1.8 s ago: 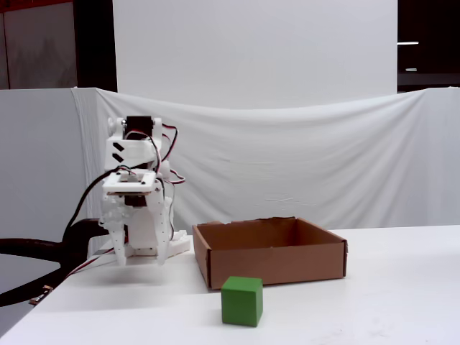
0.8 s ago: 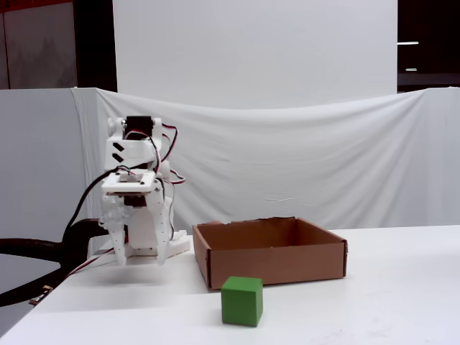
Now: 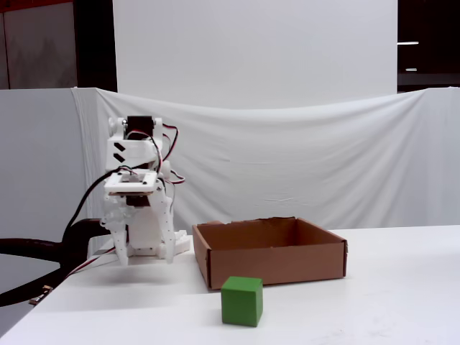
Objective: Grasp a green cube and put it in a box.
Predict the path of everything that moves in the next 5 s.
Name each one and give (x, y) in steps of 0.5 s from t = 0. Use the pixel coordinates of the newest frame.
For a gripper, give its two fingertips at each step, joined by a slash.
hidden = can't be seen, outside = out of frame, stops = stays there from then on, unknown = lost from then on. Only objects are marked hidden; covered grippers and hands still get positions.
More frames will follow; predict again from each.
green cube: (242, 301) (242, 301) (242, 301) (242, 301) (242, 301) (242, 301) (239, 301) (236, 300) (232, 299) (224, 298) (220, 300)
gripper: (139, 279)/(156, 278) (139, 280)/(148, 279) (141, 261)/(152, 260) (181, 254)/(205, 249) (220, 284)/(250, 275) (221, 299)/(261, 291) (207, 318)/(238, 318) (229, 315)/(260, 312) (226, 321)/(241, 320) (222, 321)/(232, 320) (215, 286)/(223, 285)

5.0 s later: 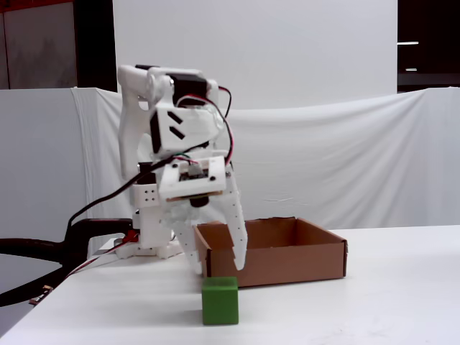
green cube: (220, 300) (220, 300) (219, 300) (218, 286) (240, 215) (247, 222) (248, 246) (243, 252) stops
gripper: (215, 286)/(223, 285) (214, 297)/(235, 296) (210, 321)/(228, 320) (211, 320)/(219, 320) (229, 235)/(237, 233) (248, 220)/(256, 217) (239, 259)/(246, 258) (230, 257)/(251, 255) (230, 198)/(247, 191) (139, 224)/(143, 223) (135, 278)/(136, 278)

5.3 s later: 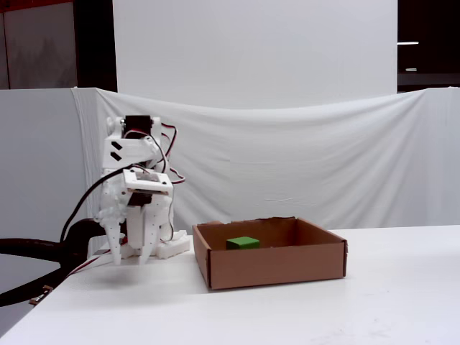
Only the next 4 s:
gripper: (135, 276)/(135, 276) (133, 277)/(139, 277) (133, 279)/(146, 278) stops

